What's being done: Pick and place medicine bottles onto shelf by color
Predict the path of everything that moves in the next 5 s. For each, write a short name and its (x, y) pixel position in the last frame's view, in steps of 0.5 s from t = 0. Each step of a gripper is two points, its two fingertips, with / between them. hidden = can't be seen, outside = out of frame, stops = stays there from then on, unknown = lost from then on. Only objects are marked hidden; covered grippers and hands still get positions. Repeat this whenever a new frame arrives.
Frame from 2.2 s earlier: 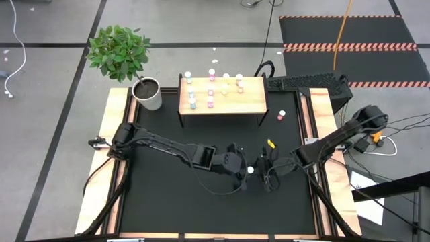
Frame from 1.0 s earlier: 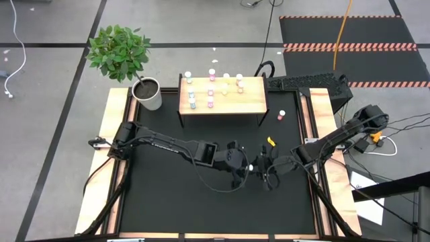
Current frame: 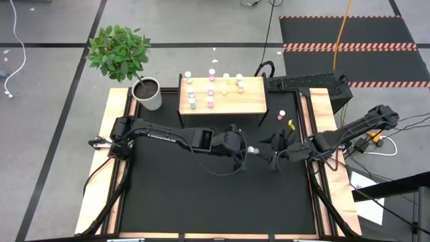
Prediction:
yellow medicine bottle: (253, 151) (237, 118) hidden hidden hidden hidden hidden hidden hidden hidden (224, 101)
left gripper: (251, 147)/(250, 154) (237, 114)/(237, 121) (223, 91)/(226, 97) (219, 87)/(222, 93) (223, 93)/(225, 99) (223, 96)/(226, 102) (223, 95)/(227, 103) (221, 91)/(227, 100) (219, 83)/(226, 93) (217, 75)/(225, 84) (214, 67)/(224, 75)
right gripper: (259, 142)/(259, 156) (266, 135)/(262, 147) (271, 128)/(264, 139) (271, 125)/(264, 135) (270, 124)/(264, 133) (270, 124)/(263, 133) (271, 125)/(263, 134) (271, 126)/(263, 134) (273, 121)/(267, 131) (277, 116)/(272, 126) (280, 110)/(277, 121)

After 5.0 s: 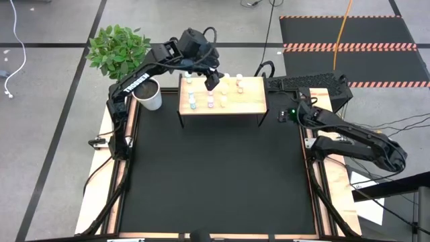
red medicine bottle: (281, 116) (279, 117) (276, 119) (275, 119) (275, 119) (276, 118) (277, 120) (272, 138) (264, 148) (254, 155) (249, 158)
left gripper: (214, 67)/(224, 75) (210, 73)/(221, 81) (208, 72)/(219, 81) (207, 70)/(218, 79) (207, 70)/(218, 79) (206, 71)/(217, 80) (209, 77)/(218, 87) (230, 103)/(231, 116) (247, 130)/(243, 146) (250, 145)/(244, 161) (246, 150)/(241, 162)
right gripper: (280, 110)/(277, 121) (280, 110)/(276, 121) (281, 110)/(276, 123) (277, 111)/(273, 124) (276, 113)/(273, 123) (276, 115)/(274, 122) (277, 119)/(275, 127) (276, 138)/(273, 144) (270, 149)/(267, 155) (260, 156)/(258, 162) (255, 158)/(253, 164)

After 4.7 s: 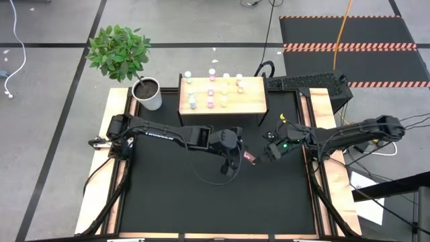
red medicine bottle: (250, 158) (248, 159) (249, 150) (254, 127) (261, 115) (263, 107) (263, 106) (262, 106) (259, 107) (253, 116) (249, 119)
left gripper: (248, 147)/(241, 163) (245, 152)/(240, 162) (246, 146)/(244, 153) (254, 124)/(253, 131) (261, 113)/(259, 121) (263, 106)/(262, 114) (263, 105)/(262, 113) (262, 105)/(261, 114) (259, 102)/(260, 114) (252, 96)/(256, 113) (252, 107)/(252, 123)
right gripper: (256, 158)/(254, 164) (254, 158)/(253, 164) (255, 148)/(254, 156) (262, 124)/(260, 134) (264, 112)/(260, 123) (260, 110)/(256, 121) (259, 110)/(256, 119) (257, 110)/(256, 117) (254, 111)/(253, 117) (250, 115)/(249, 122) (246, 118)/(245, 125)

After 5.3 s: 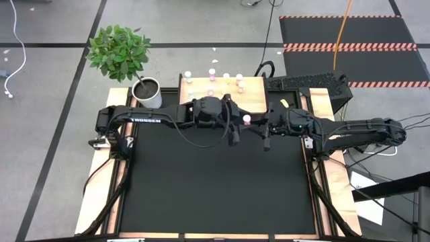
red medicine bottle: (247, 120) (247, 120) (247, 118) (243, 109) (238, 98) (240, 99) stops
left gripper: (251, 114)/(249, 128) (251, 112)/(249, 127) (250, 110)/(249, 122) (249, 99)/(250, 107) (248, 86)/(251, 93) (246, 89)/(249, 96) (244, 92)/(248, 99) (243, 92)/(247, 101) (236, 79)/(242, 92) (211, 73)/(215, 83) (184, 106)/(184, 109)
right gripper: (243, 120)/(243, 127) (244, 120)/(243, 127) (244, 118)/(244, 125) (252, 114)/(249, 123) (263, 112)/(258, 123) (265, 113)/(259, 123) (267, 114)/(260, 124) (268, 115)/(261, 124) (269, 114)/(262, 124) (273, 118)/(271, 122) (284, 122)/(284, 123)

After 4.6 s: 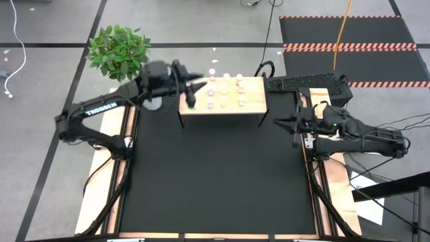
left gripper: (204, 75)/(208, 83) (179, 114)/(179, 116) (173, 125)/(173, 126) (172, 130)/(172, 132) (172, 136)/(172, 137) stops
right gripper: (274, 120)/(273, 122) (286, 122)/(286, 124) (290, 124)/(290, 125) (282, 129)/(282, 131) (274, 135)/(274, 136) (269, 138)/(269, 140) stops

